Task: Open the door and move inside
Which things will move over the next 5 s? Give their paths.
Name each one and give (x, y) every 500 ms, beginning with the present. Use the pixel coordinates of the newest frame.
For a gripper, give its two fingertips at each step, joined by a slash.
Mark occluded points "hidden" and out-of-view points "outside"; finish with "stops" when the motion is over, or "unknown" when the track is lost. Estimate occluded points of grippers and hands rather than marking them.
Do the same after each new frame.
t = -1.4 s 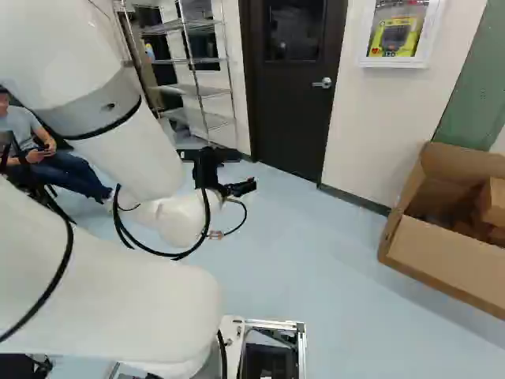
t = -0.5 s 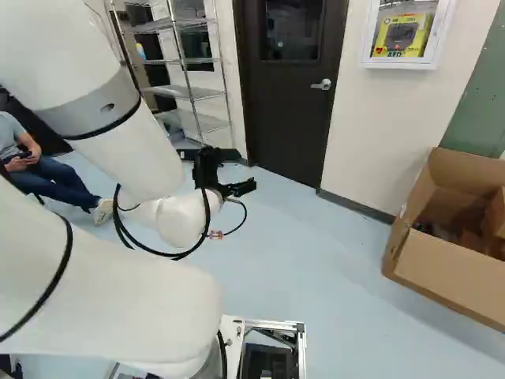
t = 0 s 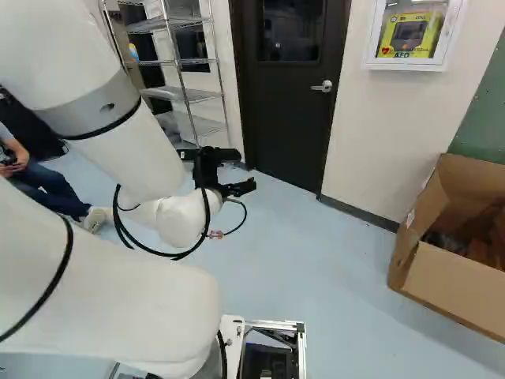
dark door with window and silver lever: (287, 86) (283, 89) (278, 92) (271, 94) (251, 97) (230, 101) (212, 104) (201, 107) (198, 111) (196, 114) (197, 117)

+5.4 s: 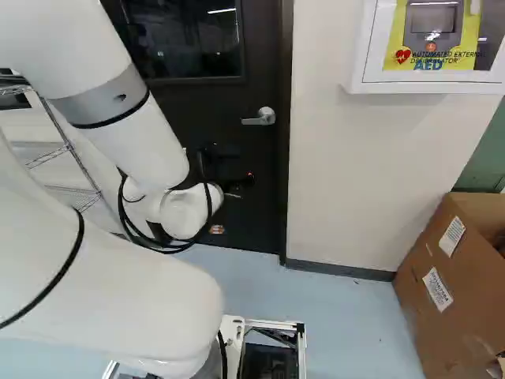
black robot gripper: (253, 177)/(202, 175) (252, 163)/(204, 161) (250, 149)/(204, 148) (247, 137)/(204, 135) (245, 126)/(203, 124) (245, 118)/(203, 117) (245, 113)/(204, 110) (246, 109)/(205, 106) (247, 115)/(207, 112) (247, 122)/(208, 120) (247, 128)/(209, 126)

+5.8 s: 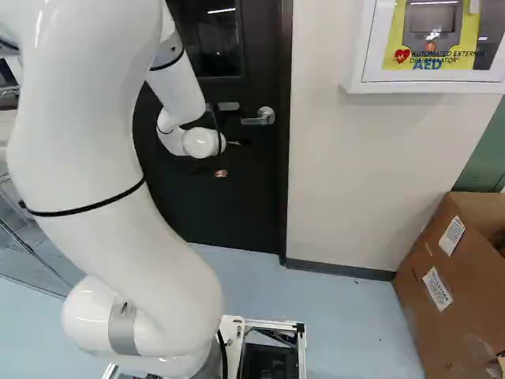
black robot gripper: (248, 138)/(211, 135) (248, 137)/(206, 134) (249, 132)/(202, 129) (249, 123)/(200, 120) (249, 114)/(203, 110) (253, 110)/(209, 105) (255, 111)/(214, 106) (256, 120)/(216, 114) (257, 128)/(218, 121) (258, 135)/(221, 127) (259, 138)/(224, 130)

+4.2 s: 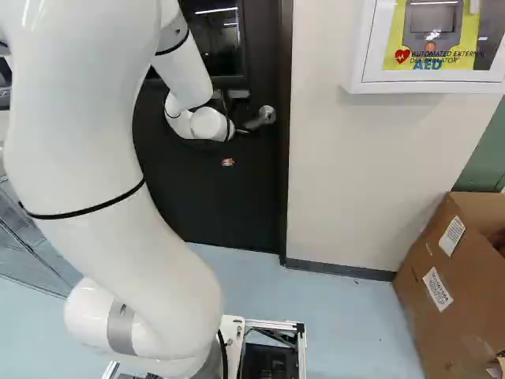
black robot gripper: (257, 131)/(219, 124) (258, 137)/(222, 130) (260, 139)/(225, 130) (262, 139)/(229, 128) (260, 135)/(227, 124) (258, 132)/(226, 122) (256, 130)/(226, 119) (247, 125)/(215, 120) (244, 123)/(212, 120) (241, 123)/(209, 121) (239, 126)/(206, 123)

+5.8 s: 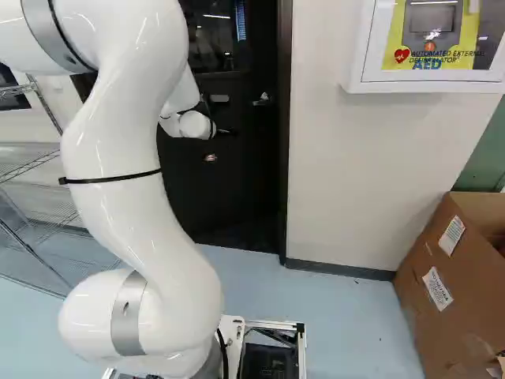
dark door with window and silver lever: (196, 107) (196, 107) (196, 107) (196, 107) (196, 107) (196, 107) (196, 107) (196, 108) (198, 109) (201, 112) (204, 114)
black robot gripper: (236, 130)/(201, 127) (233, 130)/(196, 129) (230, 131)/(192, 131) (228, 133)/(187, 135) (229, 137)/(185, 141) (235, 141)/(188, 144) stops

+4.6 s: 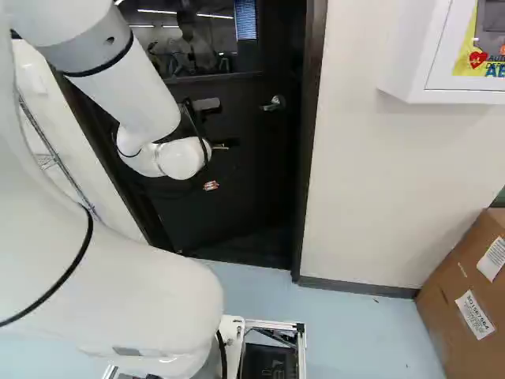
dark door with window and silver lever: (202, 112) (205, 114) (203, 117) (191, 120) (192, 123) (192, 123) (192, 123) (191, 123) (185, 121) (178, 119) (175, 118)
black robot gripper: (238, 141)/(189, 144) (238, 141)/(189, 144) (238, 141)/(189, 144) (238, 141)/(189, 144) (238, 141)/(189, 144) (238, 141)/(190, 144) (236, 137)/(192, 139) (234, 133)/(193, 134) (229, 129)/(191, 131) (223, 126)/(187, 129) (220, 122)/(185, 127)

